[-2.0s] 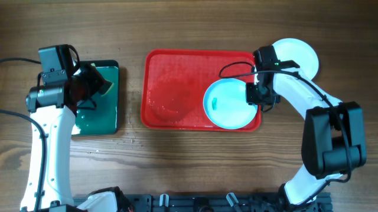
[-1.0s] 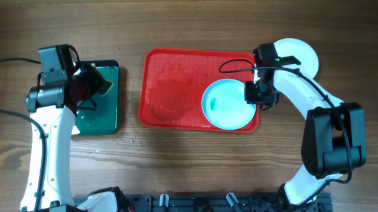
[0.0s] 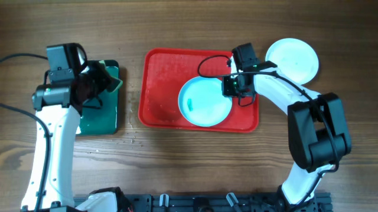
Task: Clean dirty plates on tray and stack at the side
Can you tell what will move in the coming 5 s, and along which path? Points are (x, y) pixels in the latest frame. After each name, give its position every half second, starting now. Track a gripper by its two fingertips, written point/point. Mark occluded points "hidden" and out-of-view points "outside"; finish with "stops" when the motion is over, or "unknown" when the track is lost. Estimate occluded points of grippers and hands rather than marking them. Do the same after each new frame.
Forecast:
light blue plate: (205, 101) (197, 91) (197, 91) (196, 91) (194, 91) (194, 91) (193, 92) (185, 81) (182, 64) (176, 54) (203, 50)
green sponge: (110, 77) (154, 73) (199, 84) (184, 84) (186, 82) (178, 88) hidden (108, 79) (90, 84) stops
robot's left gripper: (106, 76)/(106, 76) (151, 71)/(151, 71) (197, 81)/(197, 81) (179, 83)/(179, 83) (185, 79)/(185, 79) (174, 89)/(174, 89) (153, 64)/(153, 64) (99, 75)/(99, 75) (78, 83)/(78, 83) stops
robot's right gripper: (225, 92)/(229, 92) (221, 91)/(221, 91) (220, 91)/(220, 91) (220, 91)/(220, 91) (218, 92)/(218, 92) (218, 92)/(218, 92) (218, 93)/(218, 94) (210, 75)/(210, 75) (198, 55)/(199, 55) (179, 44)/(179, 44) (188, 41)/(188, 40)

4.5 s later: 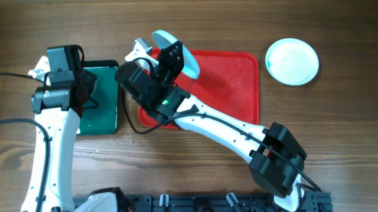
light blue plate: (176, 54) (203, 50) (230, 45) (267, 54) (288, 58) (289, 59) stops
green sponge: (90, 84) (90, 84) (90, 84) (90, 84) (90, 84) (90, 83) (91, 82) (92, 89) (94, 96) (89, 99) (87, 98)
robot's left gripper: (78, 83)/(78, 83) (78, 83)/(78, 83) (78, 83)/(78, 83) (78, 83)/(78, 83) (78, 83)/(78, 83) (78, 83)/(78, 83) (79, 79)/(79, 79) (89, 87)/(89, 87) (86, 99)/(93, 87) (70, 93)/(84, 66) (71, 94)/(86, 67)
robot's right gripper: (179, 44)/(179, 44) (188, 41)/(188, 40) (257, 42)/(257, 42) (307, 66)/(307, 66) (312, 69)/(312, 69) (308, 66)/(321, 75) (285, 47)/(301, 57) (226, 53)/(249, 56) (217, 56)/(242, 58) (208, 62)/(234, 59) (193, 93)/(223, 72)

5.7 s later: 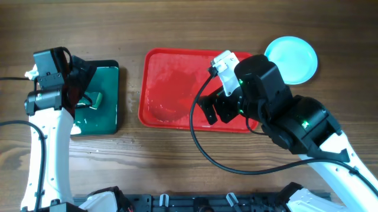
robot's right gripper: (196, 100)/(225, 79) (197, 100)/(225, 77) (222, 88)/(255, 68) (241, 106)/(270, 92) (258, 114)/(290, 102) (266, 108)/(298, 102) (270, 108)/(302, 106) (277, 107)/(309, 107) stops

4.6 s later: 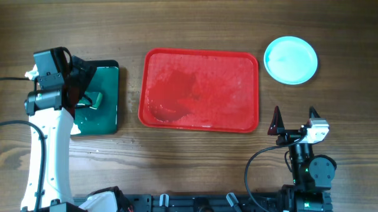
robot's left gripper: (72, 94)/(86, 67) (73, 99)/(88, 72) (91, 111)/(115, 96) (99, 116)/(125, 110) (95, 118)/(122, 111) (91, 116)/(118, 109) (95, 114)/(123, 109) (95, 113)/(126, 111) stops

